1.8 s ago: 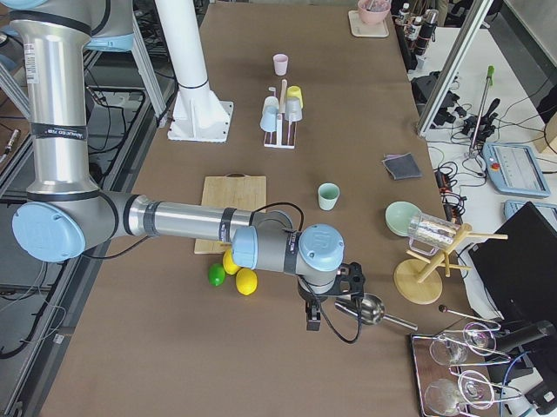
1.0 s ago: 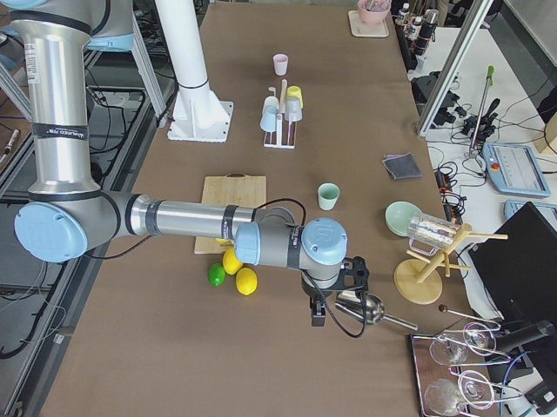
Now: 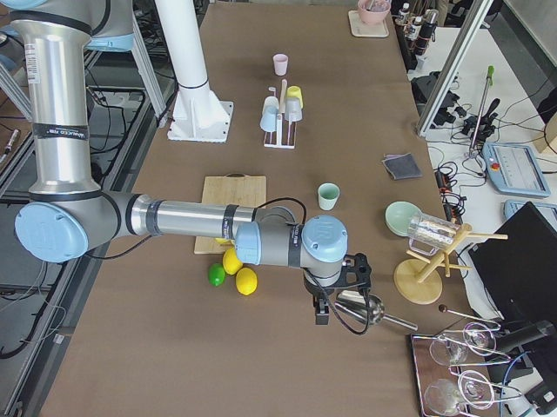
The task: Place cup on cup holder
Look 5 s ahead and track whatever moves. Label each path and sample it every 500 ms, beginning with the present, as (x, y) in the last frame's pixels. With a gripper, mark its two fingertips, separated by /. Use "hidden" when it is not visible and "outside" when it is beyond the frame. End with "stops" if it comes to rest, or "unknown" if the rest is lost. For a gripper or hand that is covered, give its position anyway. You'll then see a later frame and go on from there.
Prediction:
robot's left gripper: outside outside outside/(304, 5) (319, 3)/(312, 10) (326, 11)/(317, 20) (322, 22)/(312, 32) (313, 30)/(301, 40) (305, 40)/(292, 49) (300, 51)/(286, 58) (295, 58)/(281, 64) (294, 63)/(280, 69)
robot's right gripper: (318, 282)/(320, 316) (318, 283)/(320, 316) (318, 283)/(320, 316) (318, 282)/(320, 316) (321, 278)/(324, 311) (324, 267)/(330, 298) (336, 243)/(343, 273) (344, 217)/(354, 243) (340, 196)/(353, 219) (338, 182)/(351, 203) (333, 170)/(347, 189)

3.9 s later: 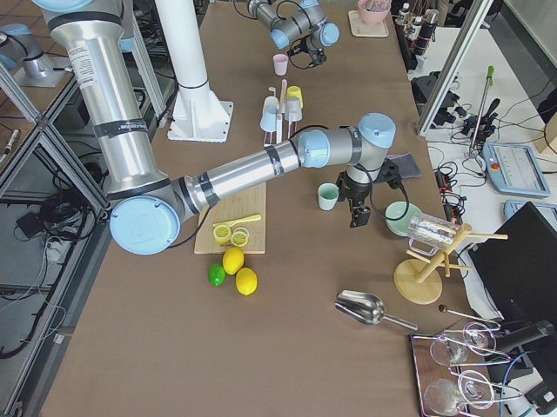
robot's left gripper: (301, 48)/(287, 55) (296, 56)/(282, 63) (294, 63)/(280, 68) (291, 64)/(277, 70) (287, 66)/(273, 71) (286, 65)/(272, 70) (285, 64)/(272, 69) stops
robot's right gripper: (341, 202)/(353, 226) (338, 185)/(351, 206) (335, 173)/(349, 193) (330, 164)/(345, 182) (327, 160)/(343, 175) (325, 163)/(340, 177) (325, 166)/(340, 179) (332, 166)/(349, 178) (332, 171)/(350, 183) (328, 173)/(348, 183) (323, 177)/(343, 188)

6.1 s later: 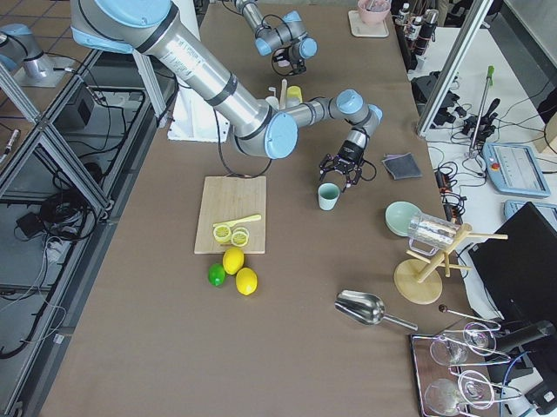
mint green cup: (328, 196) (328, 196) (328, 196) (328, 196) (328, 196) (328, 196) (328, 196) (330, 189) (332, 181) (335, 168) (339, 150)
pink cup: (284, 57) (300, 42) (309, 37) (316, 34) (321, 31) (326, 33) (331, 34) (332, 33) (333, 33) (320, 36) (292, 46)
robot's left gripper: (285, 56)/(274, 60) (301, 41)/(290, 45) (312, 33)/(301, 38) (320, 34)/(308, 40) (323, 28)/(311, 35) (329, 31)/(317, 39) (336, 36)/(325, 45) (340, 39)/(328, 48) (341, 38)/(328, 47) (336, 38)/(323, 47) (303, 53)/(288, 58)
robot's right gripper: (320, 182)/(340, 192) (321, 183)/(341, 193) (320, 187)/(341, 196) (319, 189)/(340, 198) (318, 191)/(340, 199) (318, 192)/(340, 200) (317, 194)/(338, 202) (318, 196)/(334, 203) (321, 188)/(337, 194) (323, 169)/(339, 175) (328, 153)/(343, 158)

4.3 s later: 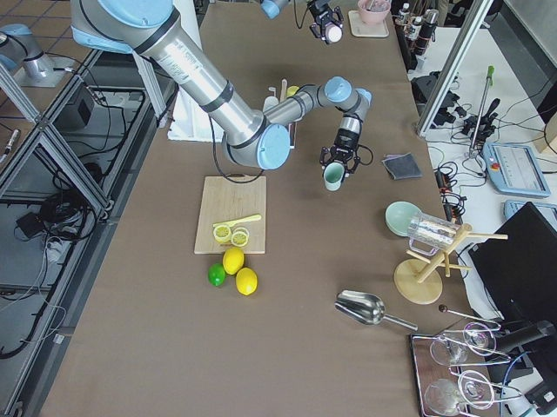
mint green cup: (333, 176) (337, 158) (341, 141) (341, 130) (340, 123) (342, 114) (343, 106) (340, 101) (331, 98) (319, 94) (306, 92)
pink cup: (333, 32) (305, 41) (276, 50) (262, 59) (261, 66) (262, 73) (261, 77) stops
robot's left gripper: (340, 37)/(328, 46) (322, 44)/(308, 52) (283, 57)/(267, 60) (267, 64)/(251, 65) (268, 71)/(253, 75) (268, 78)/(255, 84) (267, 81)/(253, 86) stops
robot's right gripper: (323, 178)/(340, 184) (325, 158)/(341, 164) (332, 143)/(348, 148) (336, 122)/(351, 128) (332, 121)/(348, 127) (330, 114)/(346, 121) (335, 110)/(350, 117) (333, 101)/(347, 110) (322, 99)/(336, 108) (312, 92)/(327, 99) (295, 92)/(310, 97)

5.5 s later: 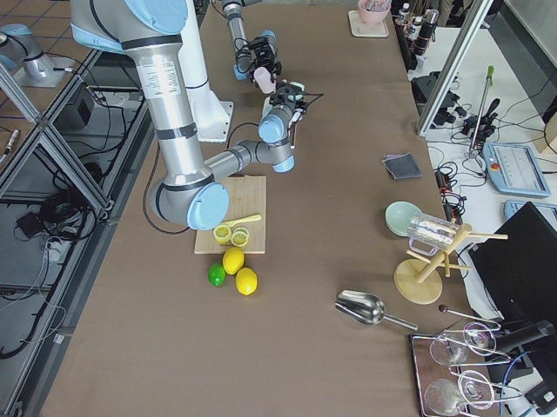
mint green cup: (294, 94) (294, 95) (294, 96) (295, 97) (296, 99) (296, 100) (295, 103) (295, 107) (294, 113) (294, 119) (293, 121)
pink cup: (264, 81) (265, 82) (266, 83) (267, 84) (269, 89) (271, 95) stops
robot's left gripper: (271, 84)/(256, 88) (272, 85)/(258, 90) (273, 87)/(259, 91) (274, 87)/(260, 92) (275, 88)/(261, 92) (278, 86)/(259, 92) (278, 86)/(259, 92) (278, 84)/(259, 90) (285, 79)/(265, 85) (298, 75)/(278, 81) (312, 73)/(294, 80)
robot's right gripper: (287, 94)/(302, 98) (288, 96)/(303, 100) (288, 97)/(303, 100) (290, 97)/(305, 101) (290, 99)/(305, 103) (290, 101)/(305, 104) (289, 101)/(304, 105) (287, 101)/(306, 106) (286, 100)/(307, 105) (295, 110)/(316, 116) (306, 131)/(326, 142)

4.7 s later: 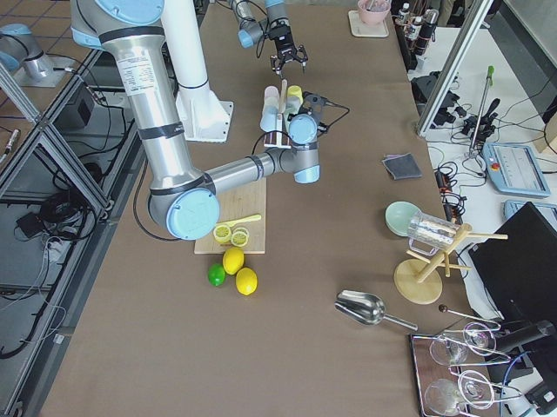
robot's left gripper: (302, 75)/(283, 82) (318, 71)/(300, 78) (328, 59)/(312, 69) (331, 40)/(317, 51) (321, 24)/(309, 33) (308, 0)/(302, 8) outside stops
robot's right gripper: (299, 117)/(321, 125) (310, 140)/(329, 153) (326, 170)/(339, 190) (337, 207)/(342, 232) (317, 247)/(315, 275) (304, 275)/(300, 306) (302, 282)/(296, 314) (304, 280)/(299, 313) (302, 283)/(302, 317) (300, 281)/(301, 315) (299, 276)/(300, 309)

